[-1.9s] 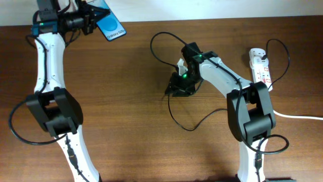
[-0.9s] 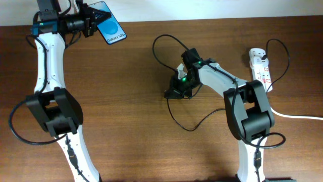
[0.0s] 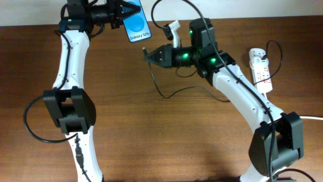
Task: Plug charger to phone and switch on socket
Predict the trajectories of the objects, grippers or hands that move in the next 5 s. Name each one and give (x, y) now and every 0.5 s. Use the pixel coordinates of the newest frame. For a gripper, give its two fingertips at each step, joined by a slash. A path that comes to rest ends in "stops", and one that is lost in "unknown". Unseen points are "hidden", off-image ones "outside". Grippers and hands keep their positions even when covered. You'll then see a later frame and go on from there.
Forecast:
blue-screen smartphone: (135, 20) (136, 19) (137, 19) (135, 19) (135, 20) (135, 20) (136, 20) (138, 20) (141, 21) (144, 33) (144, 53)
robot's left gripper: (139, 10)/(139, 9) (140, 9)/(140, 8) (141, 9)/(141, 8) (139, 9)/(139, 8) (138, 9)/(138, 9) (141, 10)/(141, 9) (141, 10)/(141, 9) (146, 11)/(146, 10) (150, 12)/(150, 11) (150, 19)/(150, 19) (153, 55)/(153, 54)
robot's right gripper: (146, 58)/(146, 58) (148, 51)/(148, 51) (144, 51)/(144, 51) (143, 53)/(143, 53) (143, 53)/(143, 53) (143, 53)/(143, 53) (143, 52)/(143, 52) (143, 52)/(143, 52) (146, 47)/(148, 48) (175, 35)/(176, 37) (179, 60)/(187, 64)

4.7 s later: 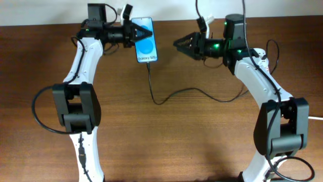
blue-screen smartphone: (144, 40) (144, 62) (144, 71) (145, 74) stops
black charger cable: (218, 100) (214, 98) (212, 97) stops
robot's left gripper: (152, 34)/(152, 34) (148, 57)/(148, 57) (148, 70)/(149, 70) (146, 71)/(151, 69) (140, 70)/(150, 67) (124, 69)/(139, 67) (74, 31)/(102, 25) (72, 38)/(100, 31) stops
robot's right gripper: (175, 45)/(178, 49) (182, 64)/(191, 68) (182, 67)/(192, 70) (182, 67)/(192, 70) (182, 67)/(192, 70) (183, 68)/(192, 71) (217, 66)/(238, 68) (251, 82)/(286, 85) (263, 88)/(294, 94) (231, 108)/(255, 109) (230, 109)/(254, 109)

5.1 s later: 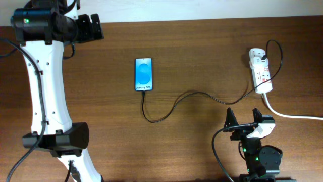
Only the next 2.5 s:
robot's left gripper: (72, 39)/(101, 32) (56, 49)/(90, 51) (80, 110)/(108, 112) (81, 115)/(109, 116) stops

